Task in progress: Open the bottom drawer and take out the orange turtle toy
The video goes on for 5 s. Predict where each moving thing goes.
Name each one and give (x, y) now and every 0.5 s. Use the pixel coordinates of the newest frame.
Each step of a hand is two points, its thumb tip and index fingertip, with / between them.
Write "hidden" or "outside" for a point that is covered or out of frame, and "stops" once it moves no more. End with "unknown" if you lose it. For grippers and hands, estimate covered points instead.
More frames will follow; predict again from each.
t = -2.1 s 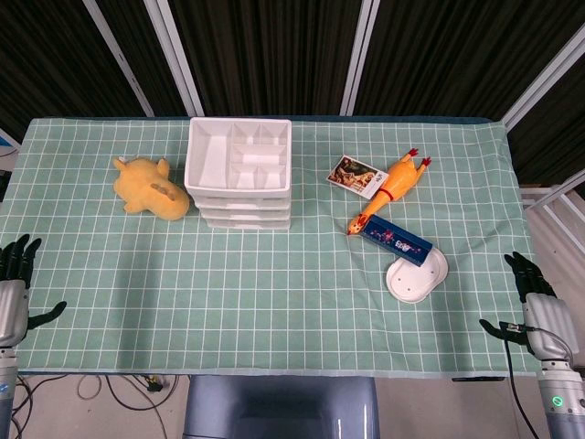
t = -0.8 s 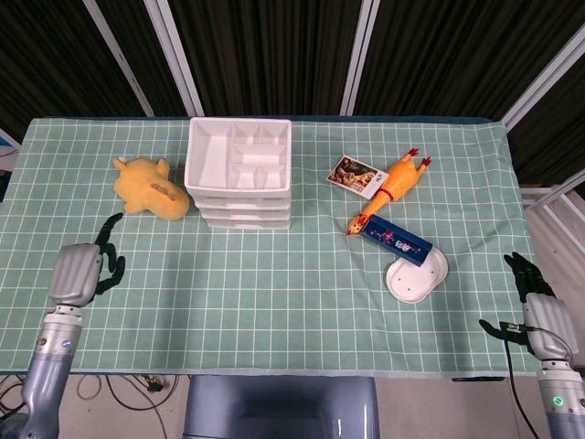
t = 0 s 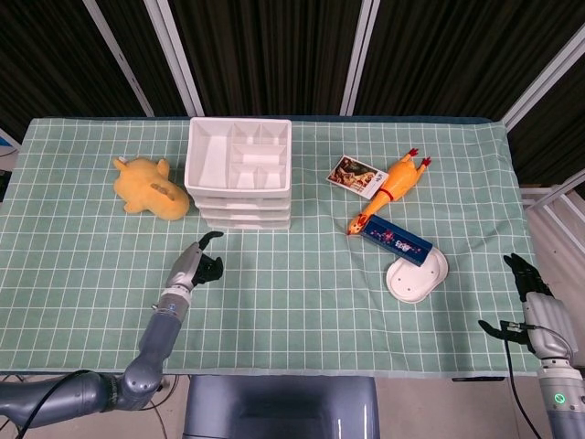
clear plastic drawer: (249, 207) (249, 207) (249, 207) (249, 207) (250, 205) (254, 205) (256, 210) (258, 217) stops
left robot hand: (219, 259)/(222, 234) (241, 251)/(243, 230) (251, 246)/(252, 227) (258, 245)/(258, 226) (262, 242)/(262, 225) (266, 242)/(267, 225) (268, 246)/(271, 230) (269, 256)/(272, 239) (263, 262)/(268, 243) (260, 255)/(268, 231) (249, 250)/(257, 226)

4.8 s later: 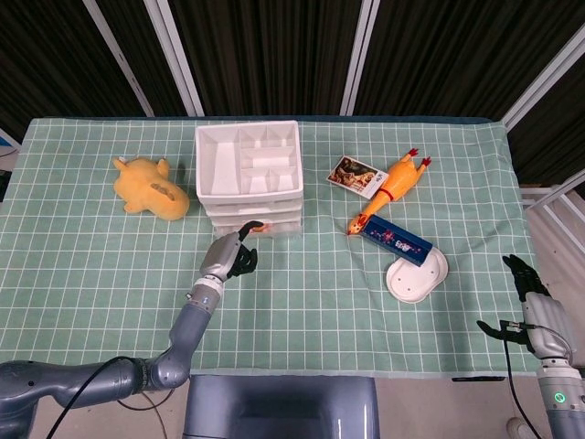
white plastic drawer cabinet: (250, 177) (250, 177) (249, 178) (246, 181) (244, 183) stops
clear plastic drawer: (258, 218) (258, 218) (255, 229) (250, 244) (247, 255) (245, 261) stops
orange turtle toy: (257, 224) (257, 224) (254, 232) (249, 248) (247, 260) (245, 265) stops
left robot hand: (254, 249)/(263, 224) (240, 251)/(247, 230) (228, 255)/(235, 243) (220, 269)/(227, 258) (216, 281)/(225, 272) (219, 292)/(223, 273) (225, 277)/(230, 251) (229, 266)/(232, 245) (229, 268)/(231, 251) (231, 270)/(233, 254) (230, 271)/(233, 256)

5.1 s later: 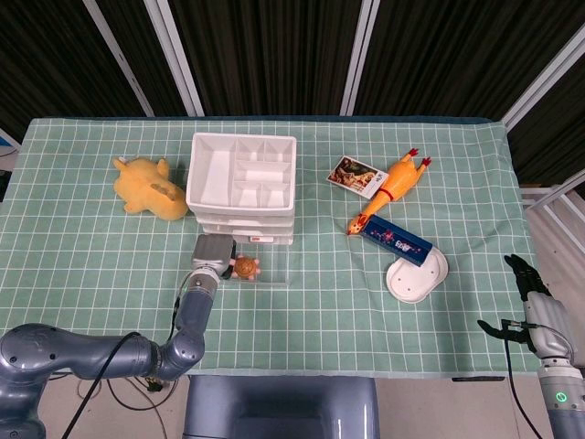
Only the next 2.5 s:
orange turtle toy: (243, 266) (246, 269) (230, 290) (201, 314) (190, 310) (189, 308)
left robot hand: (229, 272)/(233, 257) (233, 268)/(236, 257) (217, 286)/(220, 276) (189, 312)/(193, 297) (179, 309)/(183, 283) (176, 303)/(181, 266)

